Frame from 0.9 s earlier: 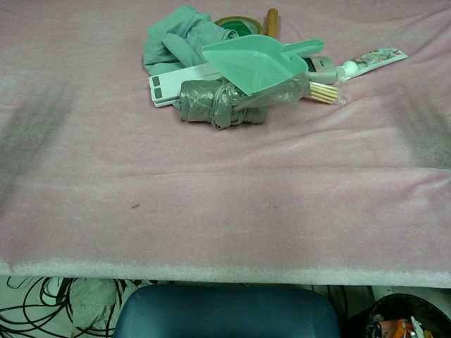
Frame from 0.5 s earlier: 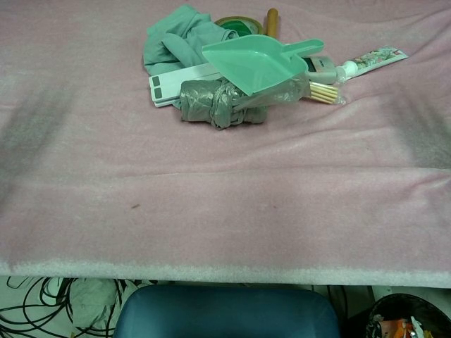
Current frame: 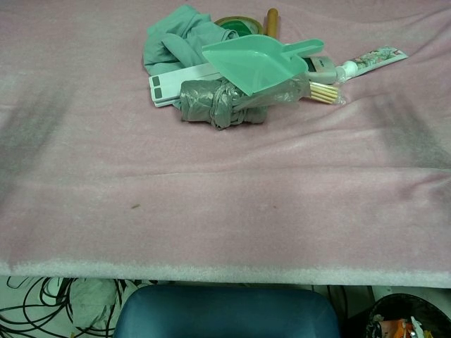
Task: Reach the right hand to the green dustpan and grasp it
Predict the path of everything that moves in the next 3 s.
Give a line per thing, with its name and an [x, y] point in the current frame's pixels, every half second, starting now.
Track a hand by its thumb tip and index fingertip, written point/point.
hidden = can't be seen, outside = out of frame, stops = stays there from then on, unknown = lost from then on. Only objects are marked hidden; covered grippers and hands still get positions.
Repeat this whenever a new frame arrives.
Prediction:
green plastic dustpan: [258, 61] [258, 61] [254, 59] [235, 52] [227, 33] [228, 6] [277, 0]
gray trash bag roll: [234, 100] [234, 100] [234, 99] [223, 94] [220, 99] stops
right robot hand: outside [360, 92]/[392, 31] [321, 70]/[317, 18] [277, 48]/[254, 7] [243, 32]/[237, 2] outside outside

